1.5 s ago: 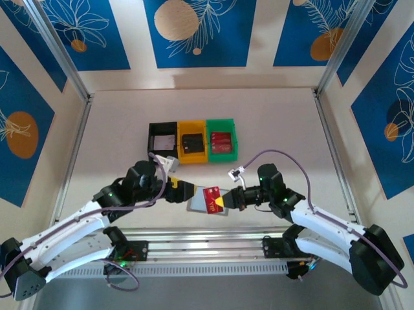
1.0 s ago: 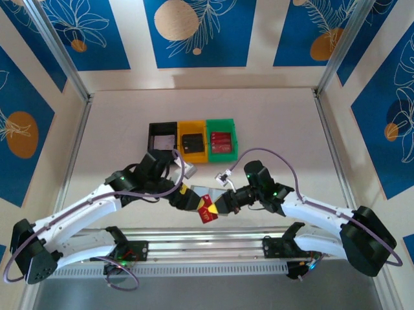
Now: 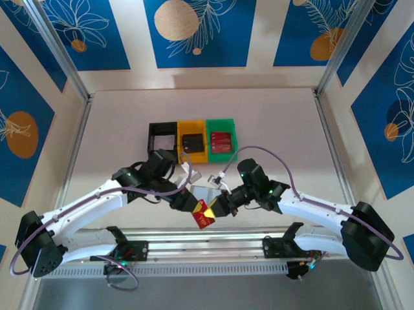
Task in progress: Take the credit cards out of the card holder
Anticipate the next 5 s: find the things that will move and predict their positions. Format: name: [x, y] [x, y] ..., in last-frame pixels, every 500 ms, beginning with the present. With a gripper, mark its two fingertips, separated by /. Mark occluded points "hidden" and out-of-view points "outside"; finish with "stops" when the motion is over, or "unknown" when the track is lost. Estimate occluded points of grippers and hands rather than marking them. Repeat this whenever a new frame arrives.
red credit card: [202, 214] [202, 206] [202, 199] [202, 192] [206, 186] [210, 180] [220, 168] [227, 156] [226, 150] [224, 145] [222, 143]
robot's left gripper: [199, 206]/[200, 208] [197, 203]/[197, 203] [191, 192]/[192, 192] [195, 188]/[195, 188] [196, 188]/[196, 188] [189, 188]/[196, 189] [160, 163]/[179, 167] [142, 164]/[165, 167] [136, 164]/[160, 166] stops
robot's right gripper: [205, 213]/[205, 213] [209, 203]/[210, 200] [220, 198]/[222, 194] [208, 204]/[211, 199] [207, 196]/[209, 194] [212, 189]/[212, 189] [227, 172]/[227, 172] [233, 160]/[233, 160] [228, 147]/[229, 147] [226, 148]/[226, 148] [224, 145]/[224, 145]

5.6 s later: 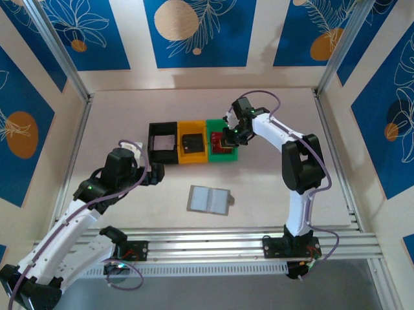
robot's left gripper: [136, 164]/[160, 166] [136, 165]/[160, 167] [136, 165]/[160, 167] [136, 164]/[160, 166] [136, 164]/[160, 166] [136, 164]/[160, 166] [136, 164]/[160, 166] [136, 164]/[160, 166] [137, 165]/[161, 167] [133, 165]/[157, 166] [127, 167]/[152, 167]
robot's right gripper: [223, 146]/[223, 146] [221, 146]/[221, 146] [221, 145]/[222, 145] [221, 144]/[223, 144] [222, 144]/[224, 144] [222, 142]/[225, 142] [222, 138]/[227, 139] [222, 127]/[234, 127] [219, 118]/[240, 118] [233, 112]/[255, 114] [260, 120]/[278, 131]

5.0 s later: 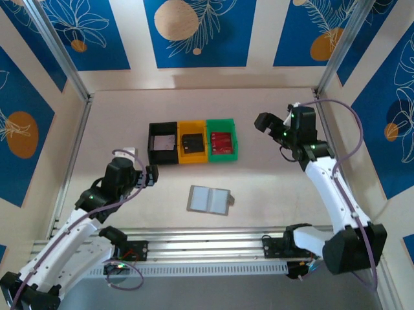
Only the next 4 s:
robot's left gripper: [128, 167]/[152, 167] [124, 168]/[149, 167] [122, 170]/[147, 169] [119, 161]/[144, 158] [111, 154]/[136, 151] [117, 152]/[140, 151] [119, 147]/[142, 146] stops
robot's right gripper: [259, 120]/[278, 131] [268, 142]/[292, 146] [270, 143]/[293, 147] [269, 141]/[291, 144] [266, 143]/[287, 144] stops

